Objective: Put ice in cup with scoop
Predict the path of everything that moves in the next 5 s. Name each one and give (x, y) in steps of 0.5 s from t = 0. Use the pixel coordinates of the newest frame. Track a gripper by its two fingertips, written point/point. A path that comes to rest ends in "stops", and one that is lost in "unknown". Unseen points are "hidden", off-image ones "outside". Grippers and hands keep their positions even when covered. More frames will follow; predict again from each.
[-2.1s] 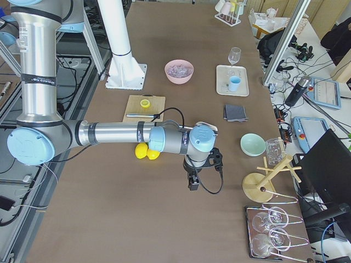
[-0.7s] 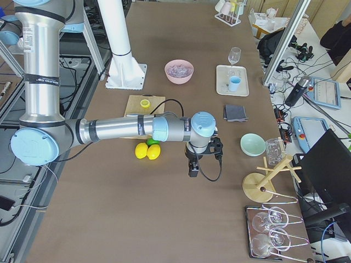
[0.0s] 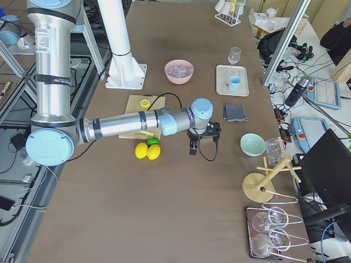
metal ice scoop: (203, 129) (203, 129) (203, 129) (203, 129) (204, 122) (206, 116) (202, 106) (192, 92) (187, 81) (191, 74) (191, 70)
robot's left gripper: outside/(194, 2) (197, 3)/(197, 7) (199, 7)/(198, 11) (200, 14)/(197, 18) (198, 25)/(192, 27) (191, 40)/(183, 41) (186, 47)/(176, 46) (187, 51)/(176, 50) (188, 54)/(177, 54) (187, 60)/(175, 60) (185, 65)/(174, 64)
robot's right gripper: (192, 133)/(191, 149) (189, 122)/(187, 135) (183, 122)/(182, 134) (185, 122)/(184, 134) (184, 126)/(183, 134) (184, 125)/(184, 128) (186, 111)/(187, 114) (188, 108)/(190, 109) (183, 95)/(187, 95) (188, 89)/(191, 89) (189, 78)/(193, 79)

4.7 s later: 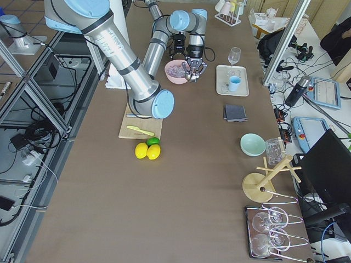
metal ice scoop: (193, 71) (189, 70) (184, 69) (182, 69) (182, 70) (183, 70) (182, 70) (182, 71) (181, 72) stops
robot's left gripper: (185, 62)/(174, 62) (186, 67)/(175, 66) (187, 69)/(175, 68) (186, 69)/(175, 69) stops
robot's right gripper: (190, 83)/(194, 83) (186, 76)/(189, 76) (181, 74)/(185, 75) (180, 75)/(183, 75) (181, 75)/(184, 75) (181, 75)/(185, 75) (181, 76)/(184, 76) (181, 79)/(184, 79) (180, 83)/(183, 83) stops

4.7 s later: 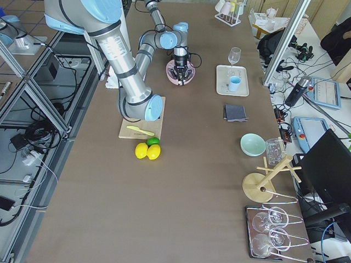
metal ice scoop: (180, 74) (181, 73) (182, 72) (183, 70) (184, 68) (185, 64) (188, 59) (194, 56) (200, 54) (208, 61) (214, 71)
robot's left gripper: (186, 71)/(175, 70) (188, 72)/(176, 71) (190, 70)/(179, 69) (190, 69)/(179, 68) (190, 69)/(179, 68) (190, 68)/(179, 67) (190, 68)/(179, 67) (190, 62)/(179, 61) (197, 48)/(186, 49) (206, 36)/(197, 38) (207, 25)/(200, 28)
robot's right gripper: (179, 85)/(182, 85) (179, 85)/(182, 86) (180, 85)/(183, 85) (179, 84)/(182, 84) (178, 82)/(180, 82) (177, 80)/(179, 81) (175, 76)/(178, 77) (183, 73)/(185, 75) (190, 71)/(193, 72) (193, 76)/(195, 77) (197, 84)/(198, 86)

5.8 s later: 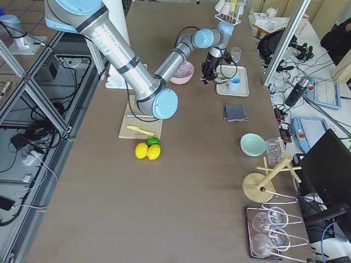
metal ice scoop: (220, 81) (223, 78) (225, 75) (225, 76) (225, 81) (225, 87) (223, 97) (218, 123) (213, 149) (211, 156) (210, 157)
robot's left gripper: (199, 2)/(197, 6) outside/(196, 0) outside stops
robot's right gripper: (203, 82)/(204, 84) (206, 78)/(208, 80) (211, 75)/(213, 77) (212, 74)/(214, 75) (213, 74)/(215, 76) (211, 88)/(213, 90) (199, 112)/(200, 114) (188, 140)/(189, 143) (190, 150)/(189, 153) (190, 155)/(190, 158) (187, 152)/(186, 155)

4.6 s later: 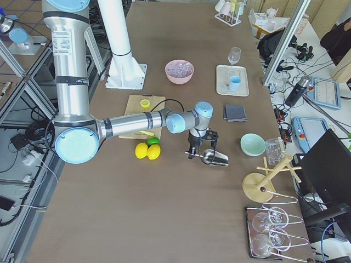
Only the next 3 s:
robot's right gripper: (190, 155)/(189, 158) (186, 151)/(186, 154) (185, 150)/(184, 154) (186, 141)/(184, 153) (194, 134)/(192, 148) (198, 143)/(200, 161) (184, 162)/(186, 182)

